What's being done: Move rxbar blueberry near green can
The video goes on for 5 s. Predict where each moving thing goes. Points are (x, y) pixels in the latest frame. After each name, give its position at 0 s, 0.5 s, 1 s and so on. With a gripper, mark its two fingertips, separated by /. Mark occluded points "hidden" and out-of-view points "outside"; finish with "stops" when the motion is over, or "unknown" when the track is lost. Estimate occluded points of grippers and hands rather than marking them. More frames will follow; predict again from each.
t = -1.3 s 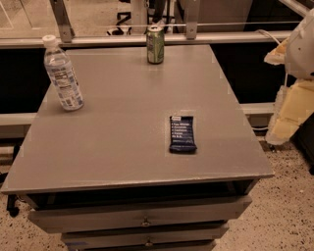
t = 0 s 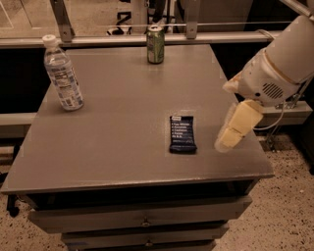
dark blue RXBAR snack bar: (183, 134) (183, 134) (183, 134) (184, 133) (184, 133) (186, 133) (187, 132) (186, 101) (188, 76) (185, 75) (178, 59)
robot gripper with yellow fingers: (220, 148)/(224, 87) (192, 151)/(201, 92) (180, 151)/(189, 99) (175, 149)/(182, 106) (170, 148)/(176, 113) (172, 145)/(176, 114) (174, 143)/(177, 116) (175, 110)/(176, 84) (177, 85)/(179, 57) (173, 84)/(176, 57) (168, 67)/(169, 42)

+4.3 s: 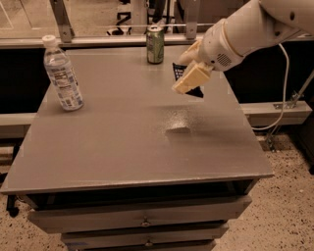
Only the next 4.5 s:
dark blue RXBAR snack bar: (187, 80) (180, 64) (176, 49) (175, 38) (177, 38) (176, 45) (175, 58) (173, 68) stops
robot gripper with yellow fingers: (175, 90)/(178, 62) (170, 73)/(171, 47) (167, 56)/(169, 31) (166, 44)/(169, 21) (168, 42)/(172, 21) (168, 50)/(171, 29) (171, 49)/(175, 32) (176, 49)/(184, 30) (182, 57)/(196, 25) (192, 63)/(212, 19)

